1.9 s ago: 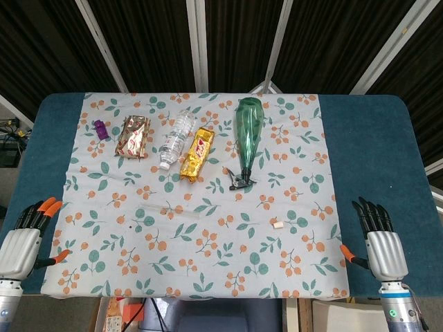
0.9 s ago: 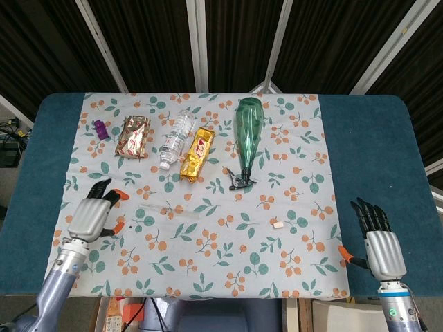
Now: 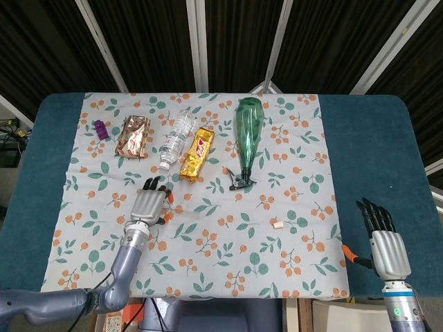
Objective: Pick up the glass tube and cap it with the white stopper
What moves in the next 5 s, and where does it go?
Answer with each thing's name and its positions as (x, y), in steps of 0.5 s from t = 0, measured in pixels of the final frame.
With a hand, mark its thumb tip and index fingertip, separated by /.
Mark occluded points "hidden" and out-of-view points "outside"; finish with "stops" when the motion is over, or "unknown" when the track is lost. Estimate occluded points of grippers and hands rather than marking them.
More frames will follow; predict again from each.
clear glass tube: (170, 210) (170, 210) (171, 209) (172, 206) (174, 202) (178, 197) (180, 192) stops
left robot hand: (167, 216)/(171, 203) (171, 214)/(173, 204) (176, 211)/(177, 203) (177, 209)/(177, 201) (178, 207)/(177, 200) (179, 201)/(180, 193) (179, 196)/(180, 189) stops
right robot hand: (343, 245)/(356, 201) (342, 246)/(356, 201) (341, 246)/(356, 201) (341, 247)/(356, 202) (337, 245)/(350, 201) (315, 238)/(319, 205) (296, 231)/(293, 209) (290, 230)/(285, 213) (286, 231)/(282, 216) (283, 230)/(280, 218) (282, 229)/(280, 220)

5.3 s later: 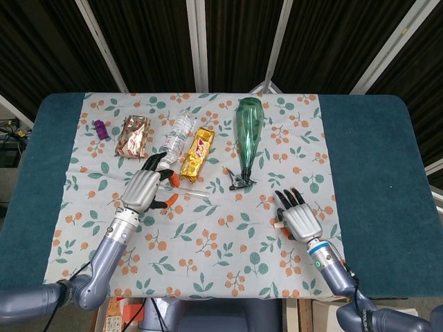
clear glass tube: (178, 190) (179, 192) (188, 194) (206, 192) (210, 188) (214, 186) (217, 186) (220, 187) stops
white stopper: (279, 225) (282, 221) (300, 192) (298, 172) (283, 171) (265, 171) (256, 174) (252, 177) stops
left robot hand: (177, 194)/(179, 186) (179, 196)/(180, 188) (188, 198)/(187, 191) (206, 196)/(204, 190) (212, 193)/(209, 186) (214, 191)/(212, 184) (217, 190)/(215, 184) (220, 192)/(219, 185) (221, 193)/(219, 186) stops
right robot hand: (282, 228)/(280, 221) (285, 224)/(284, 216) (302, 196)/(303, 187) (302, 176)/(302, 167) (286, 175)/(284, 166) (269, 175)/(265, 166) (261, 178)/(257, 169) (257, 181)/(254, 173) stops

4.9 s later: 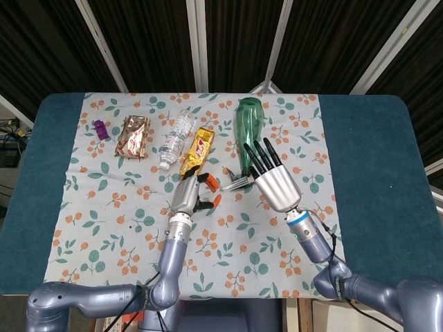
white stopper: (251, 180) (251, 180) (251, 181) (251, 181) (250, 183) (249, 184) (249, 184) (249, 185) (249, 185) (250, 186) (248, 191)
right robot hand: (256, 184)/(253, 175) (256, 185)/(253, 176) (256, 185)/(253, 176) (256, 186)/(253, 177) (256, 187)/(252, 178) (255, 188)/(251, 179) (255, 188)/(251, 179) (255, 188)/(251, 179) (255, 189)/(251, 179) (261, 188)/(247, 165) (274, 188)/(255, 156)

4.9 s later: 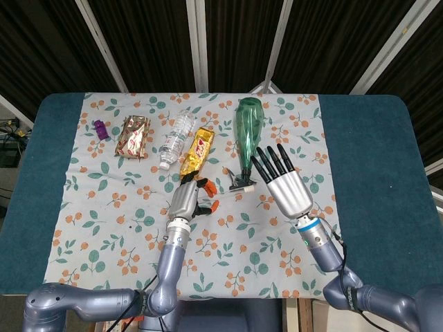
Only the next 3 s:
clear glass tube: (220, 194) (217, 204) (212, 217) (206, 224) (201, 227) stops
white stopper: (248, 189) (246, 200) (241, 216) (234, 223) (229, 227) stops
left robot hand: (218, 201)/(216, 194) (214, 208)/(213, 201) (209, 221)/(208, 214) (202, 228)/(203, 221) (195, 231)/(196, 222) (187, 229)/(187, 212) (173, 219)/(172, 194)
right robot hand: (271, 190)/(252, 158) (285, 184)/(268, 149) (292, 178)/(277, 145) (293, 178)/(281, 145) (294, 178)/(284, 146) (300, 183)/(293, 148) (317, 195)/(322, 153)

